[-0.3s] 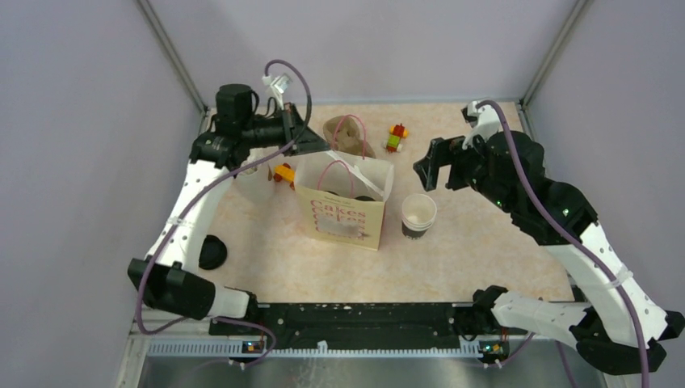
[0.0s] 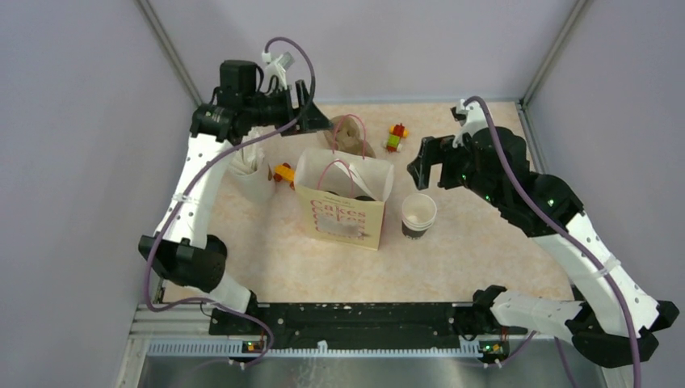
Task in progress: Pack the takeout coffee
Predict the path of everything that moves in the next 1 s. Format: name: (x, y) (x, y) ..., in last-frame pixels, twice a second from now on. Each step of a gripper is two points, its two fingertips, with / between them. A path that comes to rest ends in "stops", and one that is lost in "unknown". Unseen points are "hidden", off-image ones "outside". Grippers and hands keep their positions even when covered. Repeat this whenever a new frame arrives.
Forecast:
robot's left gripper: (317, 129)/(333, 125) (277, 106)/(303, 109) (266, 149)/(291, 156)

